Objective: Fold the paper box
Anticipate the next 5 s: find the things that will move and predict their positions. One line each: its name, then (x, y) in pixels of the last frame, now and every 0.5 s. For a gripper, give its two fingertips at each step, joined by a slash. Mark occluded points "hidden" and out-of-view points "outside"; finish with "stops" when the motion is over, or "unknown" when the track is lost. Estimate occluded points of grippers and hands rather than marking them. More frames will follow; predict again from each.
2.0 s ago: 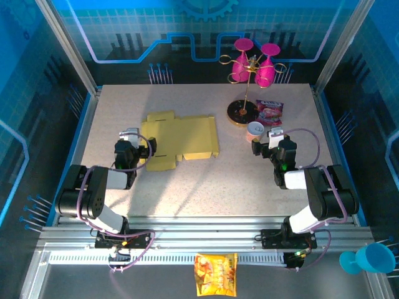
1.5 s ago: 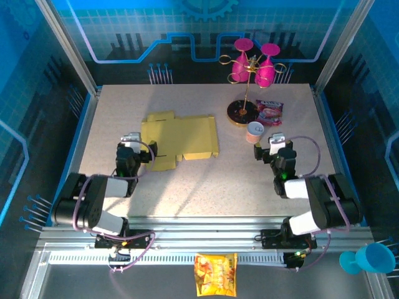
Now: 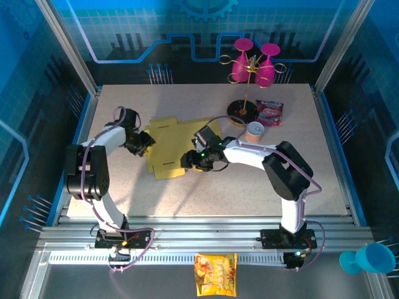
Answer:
yellow and white paper box: (182, 145) (182, 146) (184, 141) (188, 134) (186, 134) (183, 133) (169, 124) (176, 114) (177, 115) (187, 119) (197, 122)
robot's left gripper: (148, 151)/(153, 146) (151, 161)/(156, 156) (145, 155)/(152, 148) (135, 140)/(140, 126) (148, 133)/(149, 121) (144, 120)/(144, 120) (129, 106)/(129, 106) (138, 106)/(138, 106) (139, 104)/(139, 104) (120, 89)/(128, 70) (140, 95)/(150, 90)
robot's right gripper: (183, 167)/(194, 169) (180, 169)/(187, 171) (181, 165)/(181, 165) (181, 144)/(182, 144) (179, 138)/(180, 139) (190, 130)/(194, 138) (194, 121)/(202, 120) (171, 128)/(183, 110) (174, 116)/(177, 109) (197, 94)/(198, 94) (221, 104)/(221, 104)

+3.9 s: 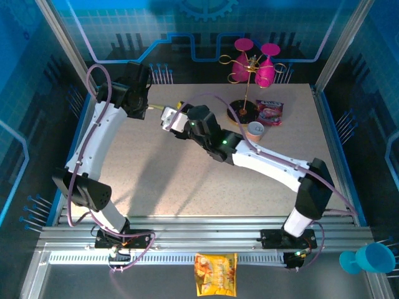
yellow and white paper box: (175, 115) (185, 118) (195, 121) (201, 126) (203, 131) (202, 132) (200, 135) (196, 140) (194, 141) stops
robot's left gripper: (139, 105)/(139, 105) (131, 94)/(138, 76) (133, 91)/(143, 84) (153, 94)/(161, 95) (170, 104)/(176, 107) (175, 109)/(175, 109) (170, 119)/(170, 120) (169, 124)/(169, 124) (169, 126)/(169, 126) stops
robot's right gripper: (172, 119)/(178, 107) (185, 98)/(186, 98) (219, 100)/(219, 100) (225, 109)/(226, 109) (225, 112)/(225, 112) (226, 111)/(226, 111) (225, 112)/(234, 113) (218, 109)/(225, 116) (197, 104)/(203, 116) (194, 100)/(199, 113) (196, 97)/(199, 106)

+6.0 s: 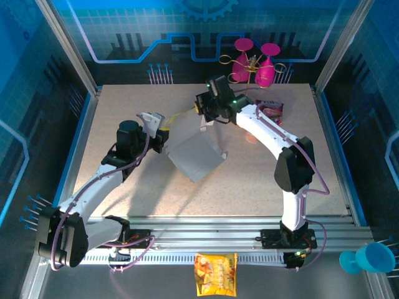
yellow and white paper box: (193, 142) (197, 143) (200, 143) (203, 143) (202, 143) (202, 144) (202, 143) (203, 139) (204, 136) stops
robot's left gripper: (168, 129)/(169, 129) (153, 123)/(162, 121) (168, 119)/(171, 109) (177, 124)/(180, 114) (179, 124)/(182, 117) (181, 122)/(181, 122) (144, 112)/(147, 103) (164, 145)/(165, 142) (177, 140)/(176, 135) stops
robot's right gripper: (196, 107)/(196, 108) (209, 114)/(209, 114) (208, 111)/(208, 111) (207, 110)/(207, 110) (206, 109)/(206, 109) (207, 113)/(207, 113) (211, 110)/(211, 110) (214, 105)/(214, 105) (219, 103)/(219, 103) stops

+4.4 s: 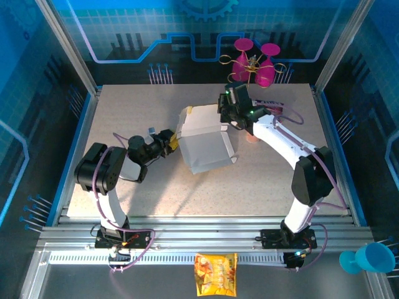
yellow and white paper box: (205, 136) (207, 136) (206, 135) (205, 135) (205, 138) (206, 142) (206, 146) (207, 146) (210, 146) (212, 146) (214, 146)
robot's left gripper: (179, 138)/(178, 133) (179, 141)/(178, 135) (184, 141)/(183, 135) (183, 138)/(183, 136) (172, 151)/(172, 142) (152, 149)/(155, 141) (156, 151)/(158, 147) (169, 153)/(173, 152) (174, 156)/(180, 156) (179, 153)/(184, 154) (184, 152)/(188, 152)
robot's right gripper: (220, 104)/(220, 104) (221, 102)/(221, 103) (221, 102)/(221, 102) (220, 102)/(220, 102) (218, 104)/(218, 105) (206, 116)/(206, 116) (204, 122)/(204, 123) stops

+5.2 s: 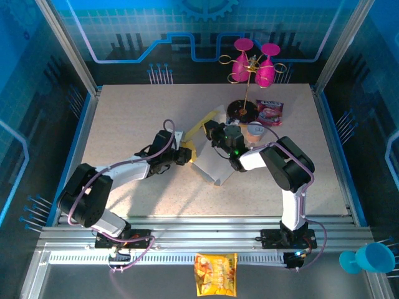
yellow and white paper box: (214, 146) (213, 146) (211, 148) (207, 150) (192, 145) (194, 148) (196, 151) (196, 151) (196, 149) (197, 143) (195, 146)
robot's left gripper: (183, 152)/(189, 153) (181, 150)/(188, 150) (181, 148)/(183, 148) (177, 146)/(177, 146) (163, 138)/(163, 138) (167, 137)/(167, 137) (168, 138)/(168, 138) (169, 137)/(169, 137) (169, 137)/(169, 137) (167, 130)/(168, 130) (164, 132)/(164, 132)
robot's right gripper: (204, 123)/(204, 123) (205, 123)/(205, 123) (206, 122)/(206, 123) (209, 118)/(209, 124) (238, 106)/(239, 116) (223, 98)/(228, 106) (217, 107)/(222, 114) (217, 111)/(222, 118) (215, 113)/(216, 115) (218, 105)/(222, 114) (228, 125)/(234, 130)

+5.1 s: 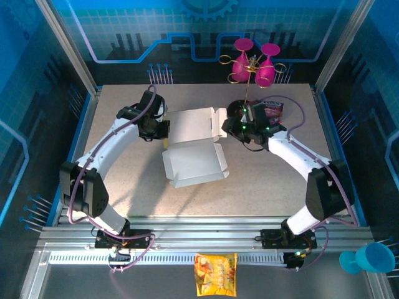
robot's left gripper: (164, 134)/(164, 134) (164, 135)/(164, 135) (165, 134)/(165, 134) (165, 134)/(165, 134) (164, 134)/(164, 134) (168, 133)/(168, 133) (171, 133)/(171, 133) (171, 133)/(171, 133) (168, 133)/(169, 133) (167, 147)/(168, 147) (165, 139)/(165, 139)
robot's right gripper: (224, 127)/(231, 131) (218, 135)/(224, 138) (214, 135)/(217, 137) (208, 137)/(213, 139) (202, 140)/(209, 142) (245, 107)/(253, 108) (233, 124)/(239, 122) (227, 124)/(227, 124) (226, 127)/(226, 126) (218, 140)/(222, 139) (238, 121)/(245, 121)

